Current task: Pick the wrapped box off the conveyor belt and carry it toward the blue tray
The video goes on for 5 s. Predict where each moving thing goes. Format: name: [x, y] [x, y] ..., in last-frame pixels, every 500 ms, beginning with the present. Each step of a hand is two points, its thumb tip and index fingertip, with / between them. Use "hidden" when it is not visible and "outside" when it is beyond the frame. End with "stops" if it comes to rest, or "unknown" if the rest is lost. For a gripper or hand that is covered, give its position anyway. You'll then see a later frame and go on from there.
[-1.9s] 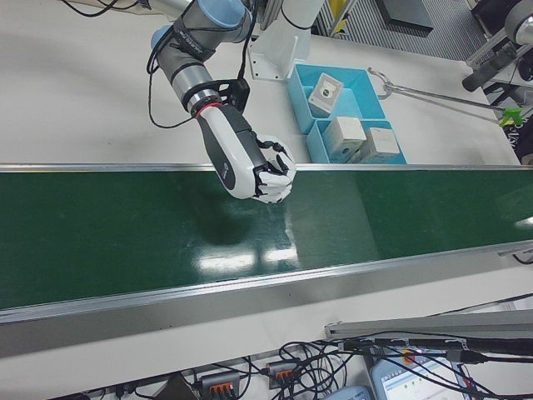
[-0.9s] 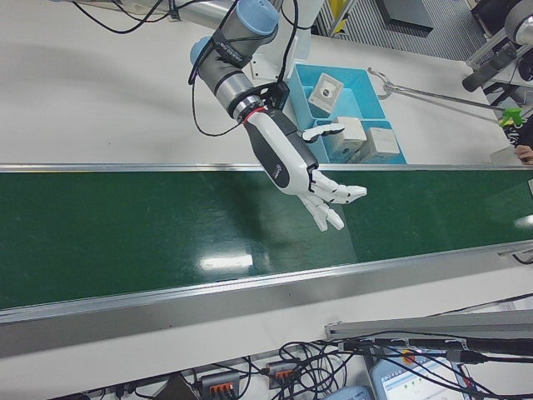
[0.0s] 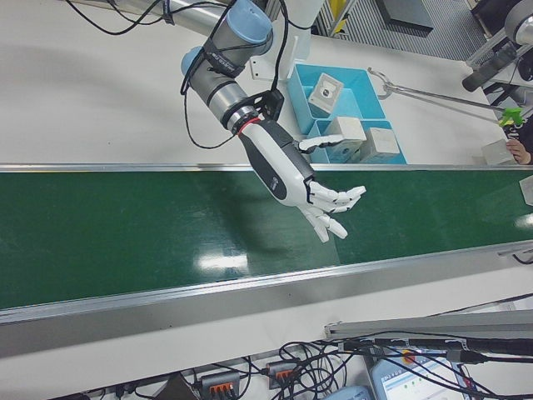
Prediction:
white wrapped box with holes: [531, 191] [530, 190] [527, 189] [524, 189] [520, 189] [517, 188] [514, 187] [510, 186] [505, 185] [499, 185] [494, 185]
off-white wrapped box: [500, 153] [501, 153] [507, 153] [511, 153] [513, 154] [514, 153] [513, 152] [511, 152] stops
white five-fingered robot hand: [343, 138]/[365, 189] [329, 157]/[347, 215] [336, 142]/[349, 213] [338, 132]/[351, 212] [338, 130]/[353, 209] [340, 131]/[355, 204] [340, 129]/[357, 201] [340, 126]/[358, 200] [340, 125]/[359, 199] [340, 131]/[359, 199] [339, 140]/[357, 200]
human hand: [511, 150]/[506, 143] [512, 150]/[507, 143] [520, 150]/[514, 141] [526, 149]/[522, 139] [527, 148]/[521, 140] [524, 148]/[516, 144] [523, 147]/[514, 144] [523, 146]/[515, 142] stops

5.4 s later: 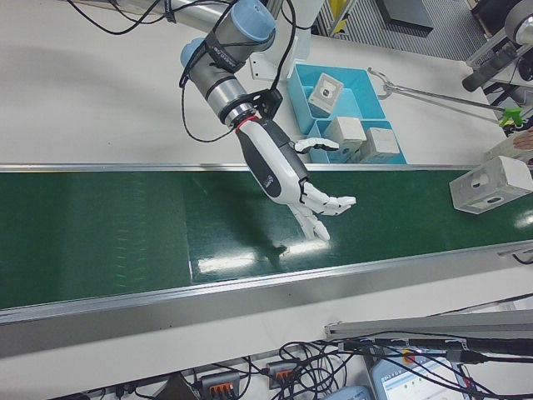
white wrapped box with holes: [491, 185] [486, 185] [478, 185] [470, 186] [462, 186] [454, 186] [446, 186] [437, 186] [427, 187] [418, 187] [408, 187]
white five-fingered robot hand: [338, 147]/[356, 200] [334, 148]/[351, 207] [336, 147]/[355, 205] [336, 146]/[356, 205] [332, 146]/[351, 209] [327, 146]/[346, 213] [327, 144]/[346, 212] [333, 140]/[352, 203] [329, 155]/[351, 192] [324, 166]/[347, 185] [328, 155]/[347, 185]
human hand: [522, 142]/[513, 140] [521, 128]/[508, 140] stops

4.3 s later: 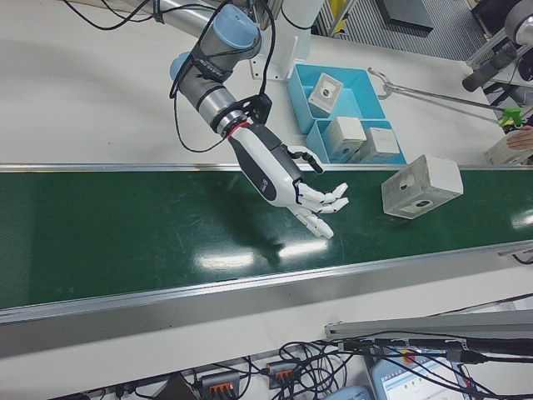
white wrapped box with holes: [421, 187] [412, 187] [402, 188] [392, 188] [382, 188] [374, 185] [369, 182] [364, 178] [369, 158] [376, 134] [384, 110]
white five-fingered robot hand: [322, 171]/[346, 185] [326, 159]/[347, 185] [330, 150]/[350, 190] [332, 144]/[356, 202] [328, 146]/[347, 207] [330, 148]/[352, 207] [337, 151]/[365, 204] [344, 154]/[378, 201] [349, 140]/[382, 177] [352, 122]/[385, 148] [363, 98]/[390, 125]

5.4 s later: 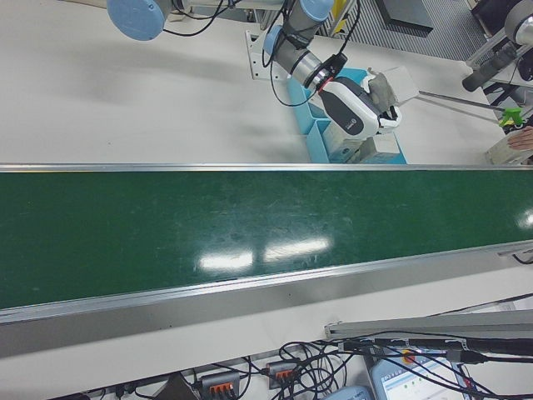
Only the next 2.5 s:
white five-fingered robot hand: [372, 78]/[395, 107] [383, 75]/[410, 111] [394, 71]/[426, 116] [394, 70]/[426, 113] [391, 71]/[421, 109] [389, 71]/[419, 107]

